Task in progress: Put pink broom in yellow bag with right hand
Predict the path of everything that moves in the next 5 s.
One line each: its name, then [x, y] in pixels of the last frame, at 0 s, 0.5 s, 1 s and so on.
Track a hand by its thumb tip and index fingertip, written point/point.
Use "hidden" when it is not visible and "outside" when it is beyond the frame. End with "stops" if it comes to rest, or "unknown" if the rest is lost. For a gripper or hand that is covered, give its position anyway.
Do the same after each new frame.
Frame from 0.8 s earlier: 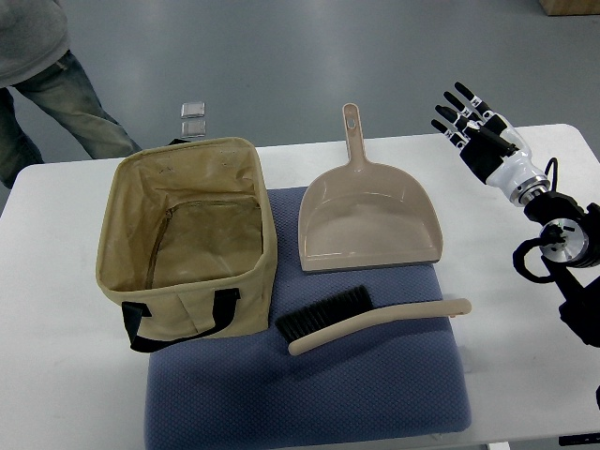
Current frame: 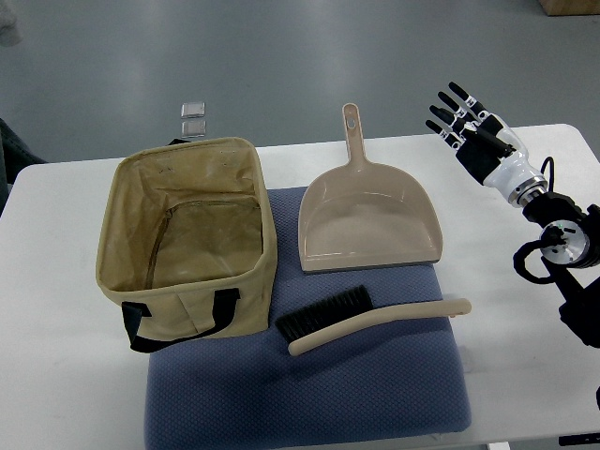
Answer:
pink hand broom with black bristles: [364, 320] [364, 320] [364, 320] [364, 320] [364, 320] [364, 320] [364, 320] [364, 320] [364, 320] [364, 320] [371, 304]
black and white robot hand: [461, 131]/[427, 123] [467, 132]/[433, 123] [473, 133]/[439, 124] [462, 134]/[427, 123] [435, 141]/[425, 127] [417, 241]/[378, 171] [433, 308]/[380, 248] [416, 326]/[368, 279] [409, 329]/[367, 290] [409, 331]/[378, 303] [413, 302]/[390, 284]

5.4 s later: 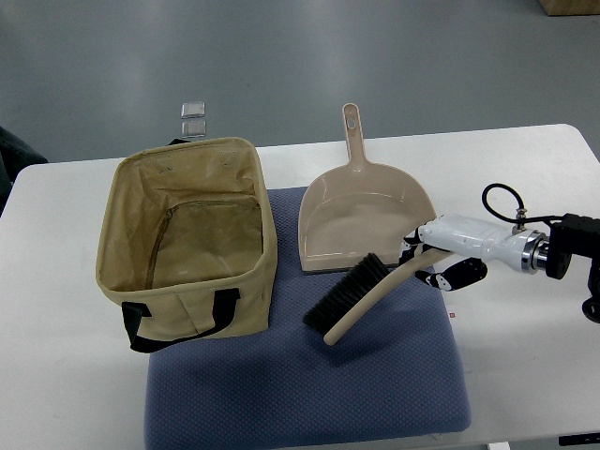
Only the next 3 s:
pink hand broom with black bristles: [379, 288] [326, 222] [272, 156] [248, 171] [223, 200] [207, 202] [207, 202]
black and white robot hand: [416, 274]/[400, 262] [363, 201]/[347, 191] [311, 128]/[295, 120] [284, 130]/[253, 109] [286, 125]/[245, 73] [355, 80]/[325, 43] [420, 51]/[402, 44]

